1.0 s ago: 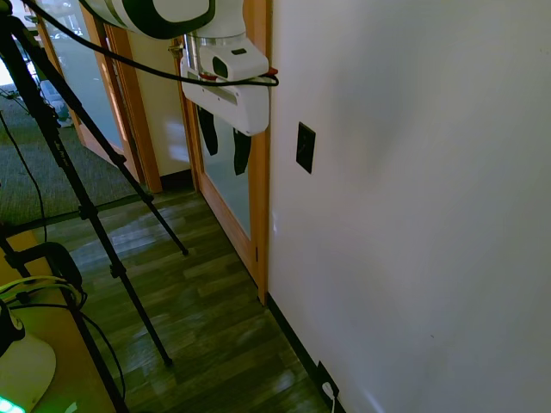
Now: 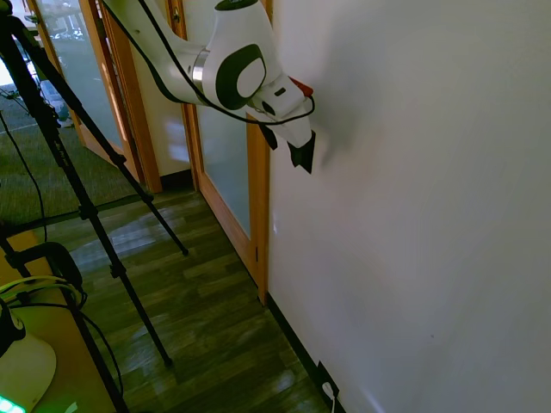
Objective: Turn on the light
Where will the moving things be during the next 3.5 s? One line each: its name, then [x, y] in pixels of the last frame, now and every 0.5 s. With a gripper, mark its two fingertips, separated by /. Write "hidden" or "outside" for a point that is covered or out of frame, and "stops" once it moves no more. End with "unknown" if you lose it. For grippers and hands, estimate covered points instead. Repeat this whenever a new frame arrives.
robot gripper: [275, 150]/[295, 167] [284, 151]/[299, 164] [293, 152]/[303, 161] [299, 156]/[301, 157] [300, 154]/[303, 156] [300, 151]/[303, 152] stops

